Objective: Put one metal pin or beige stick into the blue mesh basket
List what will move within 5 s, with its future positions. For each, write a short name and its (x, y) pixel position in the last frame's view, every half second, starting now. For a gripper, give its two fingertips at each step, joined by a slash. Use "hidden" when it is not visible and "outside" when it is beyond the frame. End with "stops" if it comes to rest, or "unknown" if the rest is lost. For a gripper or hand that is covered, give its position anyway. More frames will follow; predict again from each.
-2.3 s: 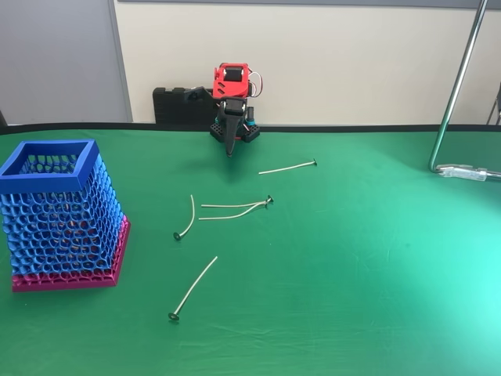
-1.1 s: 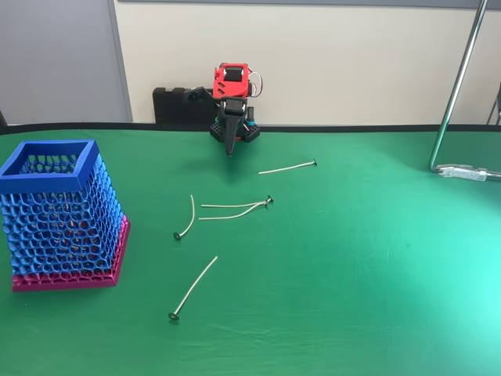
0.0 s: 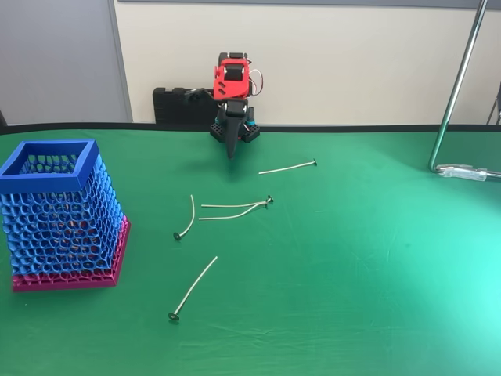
gripper: (231, 159)/(231, 159) (238, 145)/(238, 145) (249, 147)/(249, 147) (252, 152)/(258, 154) (258, 163)/(271, 164) (258, 181)/(275, 182) (262, 196)/(279, 197) (263, 198)/(280, 199) (263, 199)/(279, 200) (260, 203)/(275, 204) (259, 201)/(259, 201)

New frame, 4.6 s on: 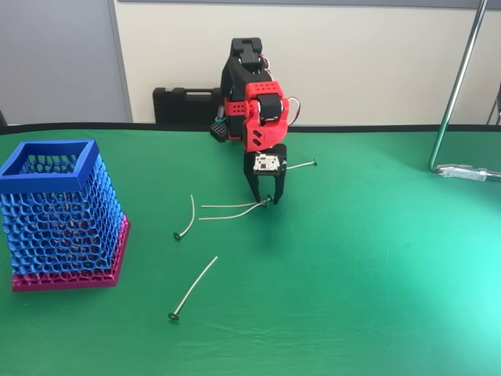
beige stick with metal base: (235, 215) (233, 204) (231, 193) (207, 152) (173, 101) (121, 69) (70, 66) (36, 79) (4, 90) (2, 99) hidden
gripper: (260, 203)/(275, 204) (260, 201)/(260, 201) (265, 191)/(265, 191) (267, 151)/(267, 151) (220, 107)/(220, 107) (167, 81)/(167, 81) (115, 90)/(115, 90) (80, 107)/(80, 107) (41, 127)/(41, 127) (41, 133)/(41, 133) (44, 147)/(55, 153)

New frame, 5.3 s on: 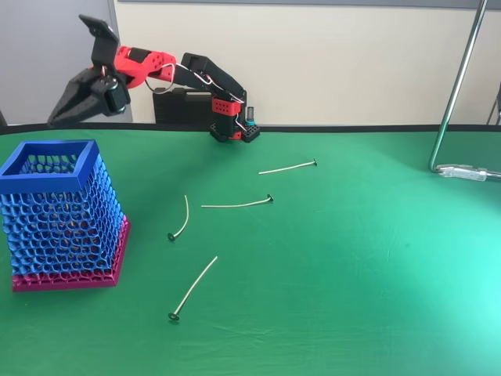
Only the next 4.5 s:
gripper: (48, 126)/(48, 126) (83, 73)/(83, 73) (167, 78)/(167, 78) (223, 92)/(223, 92) (234, 111)/(234, 111) (234, 145)/(234, 144) (234, 157)/(234, 157) stops

